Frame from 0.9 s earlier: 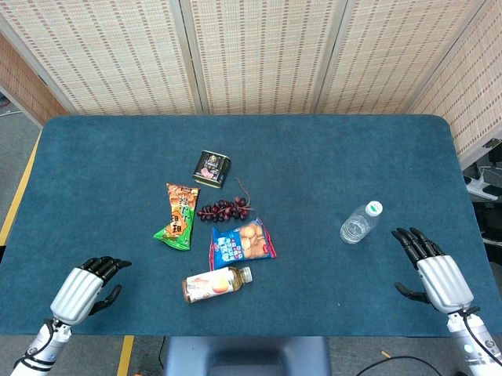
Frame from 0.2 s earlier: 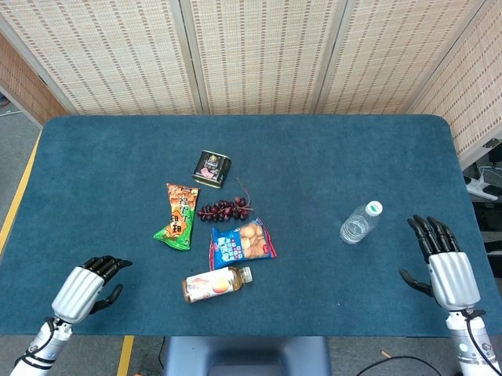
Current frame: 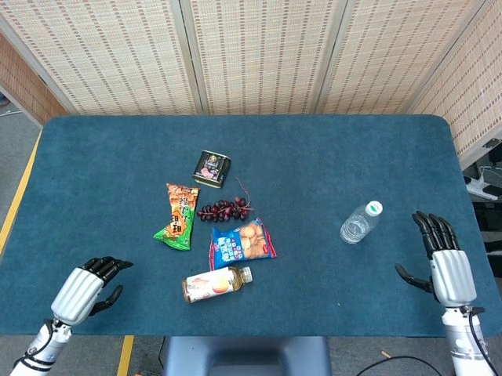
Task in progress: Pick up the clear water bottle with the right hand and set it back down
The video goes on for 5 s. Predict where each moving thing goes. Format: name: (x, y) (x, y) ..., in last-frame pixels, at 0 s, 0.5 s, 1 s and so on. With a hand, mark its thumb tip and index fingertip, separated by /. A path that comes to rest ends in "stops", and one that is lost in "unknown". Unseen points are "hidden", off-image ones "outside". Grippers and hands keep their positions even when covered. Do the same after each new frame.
clear water bottle: (360, 223) (360, 223) (360, 223) (360, 223) (361, 222) (375, 222) (377, 225) (355, 238) (378, 222) (362, 232) (362, 229)
right robot hand: (395, 266)/(413, 215) (381, 251)/(403, 203) (359, 240)/(375, 195) (348, 231)/(364, 187) (351, 223)/(357, 203) (362, 227)/(365, 206) (370, 235)/(369, 209) (345, 244)/(345, 223) (369, 233)/(367, 207) (349, 239)/(350, 219) (353, 234)/(355, 212)

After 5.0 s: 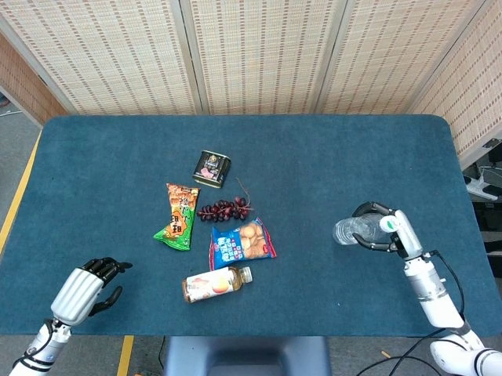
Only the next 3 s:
clear water bottle: (362, 229) (362, 228) (366, 225) (356, 233) (348, 226) (349, 229) (348, 232)
right robot hand: (353, 234)/(355, 212) (349, 235)/(350, 212) (353, 233)/(354, 211) (344, 240)/(345, 219) (337, 229)/(340, 212) (342, 237)/(346, 196) (360, 243)/(367, 190)

